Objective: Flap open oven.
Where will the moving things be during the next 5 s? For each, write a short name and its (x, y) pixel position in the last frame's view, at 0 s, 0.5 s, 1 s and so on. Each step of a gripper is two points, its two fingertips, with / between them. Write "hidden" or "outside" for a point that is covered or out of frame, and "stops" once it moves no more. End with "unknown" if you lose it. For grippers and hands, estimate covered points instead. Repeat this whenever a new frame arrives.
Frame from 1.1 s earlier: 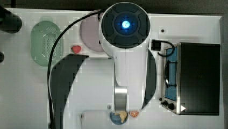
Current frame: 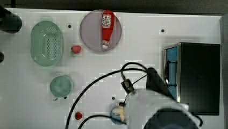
blue oven door with black handle: (171, 74) (171, 74) (171, 74) (171, 74) (171, 74) (171, 74) (168, 74) (159, 73) (156, 73) (154, 73) (151, 73)
robot gripper: (146, 101)/(156, 110) (167, 88)/(173, 99) (183, 77)/(185, 90) (179, 74)/(180, 86) (173, 73)/(173, 84) (171, 72)/(171, 83) (161, 70)/(161, 80) (150, 68)/(150, 78) (144, 66)/(144, 76) (138, 64)/(137, 75) (128, 57)/(127, 69)

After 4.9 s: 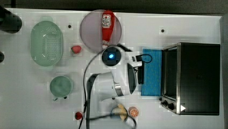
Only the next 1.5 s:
robot gripper: (134, 63)/(133, 73) (132, 56)/(135, 67) (142, 57)/(148, 67) (149, 57)/(158, 67)

